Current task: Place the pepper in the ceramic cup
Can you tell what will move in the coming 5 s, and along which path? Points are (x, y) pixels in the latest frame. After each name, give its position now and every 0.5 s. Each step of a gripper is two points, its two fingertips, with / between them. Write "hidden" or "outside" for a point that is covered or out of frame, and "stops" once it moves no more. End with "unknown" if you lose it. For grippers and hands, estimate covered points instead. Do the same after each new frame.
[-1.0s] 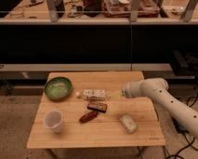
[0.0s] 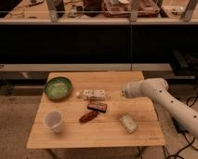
robot's right gripper: (121, 88)/(108, 98) (121, 88)/(108, 98) (121, 88)/(108, 98) (120, 86)/(107, 97) (112, 76)/(104, 92) (110, 74)/(105, 92) (103, 82)/(101, 101) (98, 91)/(97, 112) (89, 99)/(90, 120) (90, 99)/(91, 121) (86, 104)/(89, 125)

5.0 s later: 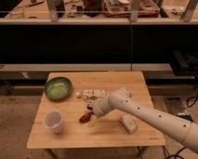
dark red pepper: (88, 117) (88, 117) (88, 117) (87, 117) (83, 112) (75, 104) (68, 95) (59, 101) (53, 107) (46, 110) (43, 112)
robot's right gripper: (86, 104)/(89, 125) (84, 109)/(89, 130) (84, 113)/(87, 126) (85, 116)/(87, 124) (80, 111)/(81, 119) (65, 93)/(66, 102) (63, 92)/(64, 101) (54, 99)/(56, 108) (50, 107)/(53, 116) (42, 108)/(45, 118) (38, 108)/(43, 124)

